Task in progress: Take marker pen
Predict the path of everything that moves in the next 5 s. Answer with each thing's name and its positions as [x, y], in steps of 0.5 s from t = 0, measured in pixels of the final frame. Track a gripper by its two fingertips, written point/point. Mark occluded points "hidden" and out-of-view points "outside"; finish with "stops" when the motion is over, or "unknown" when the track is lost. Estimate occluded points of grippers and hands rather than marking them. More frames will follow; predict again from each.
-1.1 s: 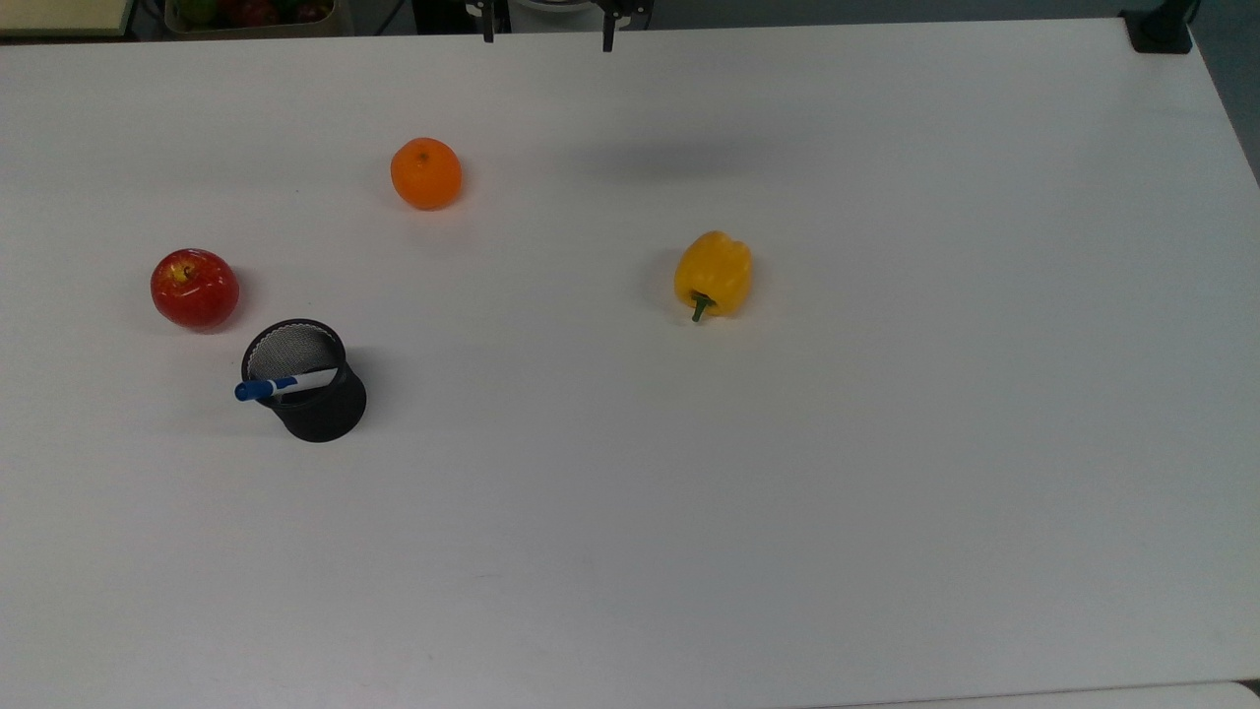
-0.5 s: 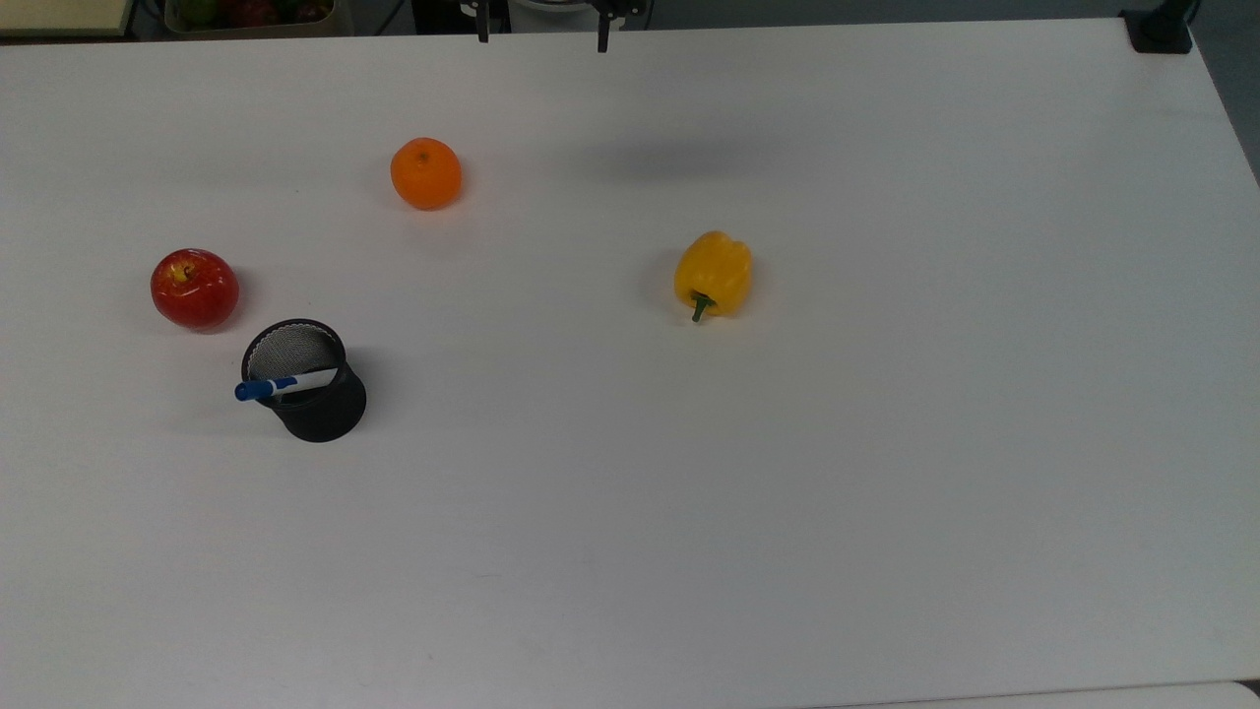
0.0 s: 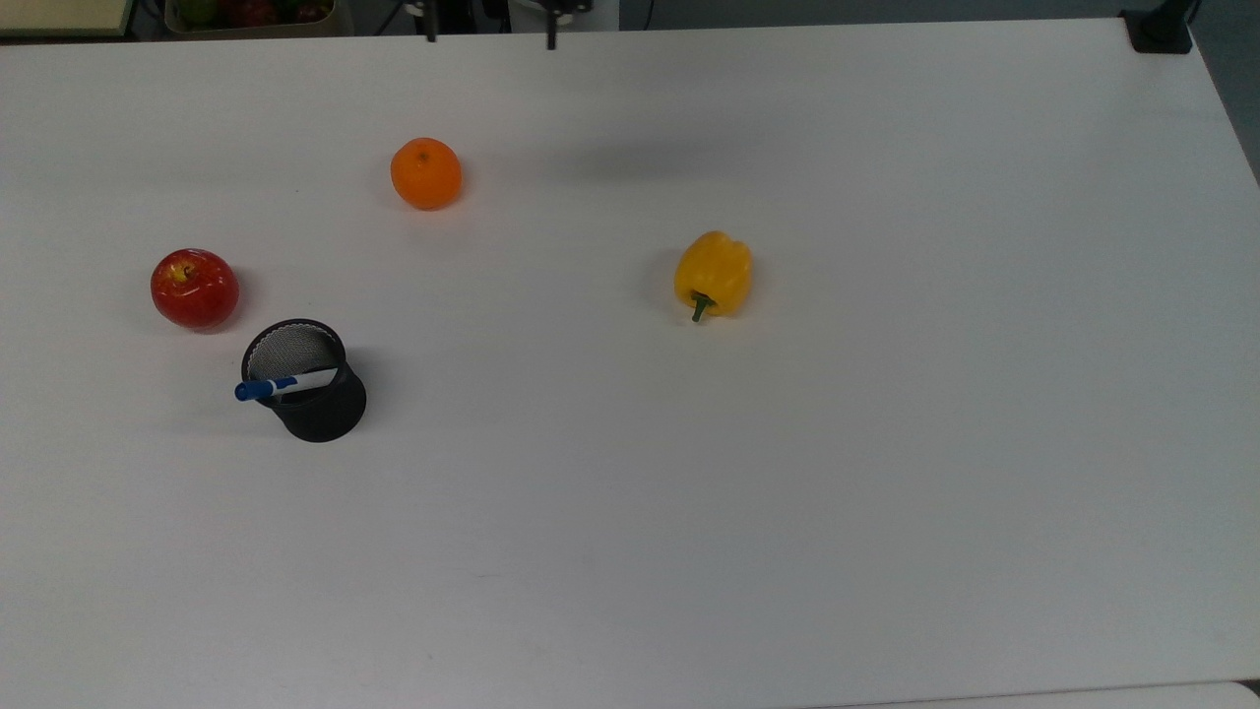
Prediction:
white marker with blue cap: [289, 382] [289, 382] [289, 382] [289, 382] [289, 382] [289, 382] [289, 382] [300, 387] [297, 389] [273, 371] [264, 343]
gripper: [438, 36]/[546, 42] [333, 88]/[442, 99] [262, 194]/[368, 215] [223, 292]/[321, 322] [208, 351]/[300, 382] [227, 390]/[285, 409] [236, 399]/[284, 415] [262, 409]/[281, 416] [260, 410]/[278, 416] [229, 393]/[247, 399] [195, 351]/[215, 358]

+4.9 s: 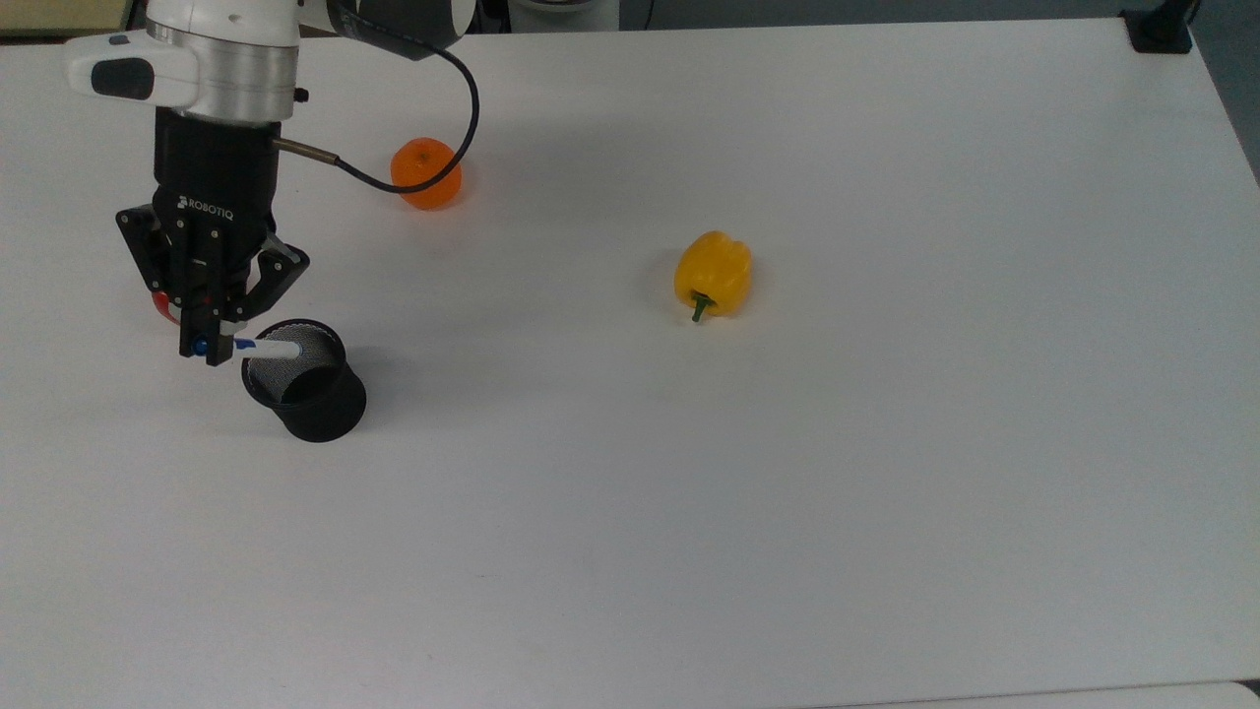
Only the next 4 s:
white marker with blue cap: [246, 349] [341, 321] [499, 240] [570, 172] [583, 183] [589, 220] [594, 264] stops
gripper: [196, 355]/[216, 362] [286, 338]/[307, 343] [459, 267]/[479, 271] [548, 219]/[566, 222] [564, 241]/[581, 244] [571, 275]/[587, 277] [551, 271]/[608, 278] [535, 263]/[624, 274] [517, 174]/[618, 179]

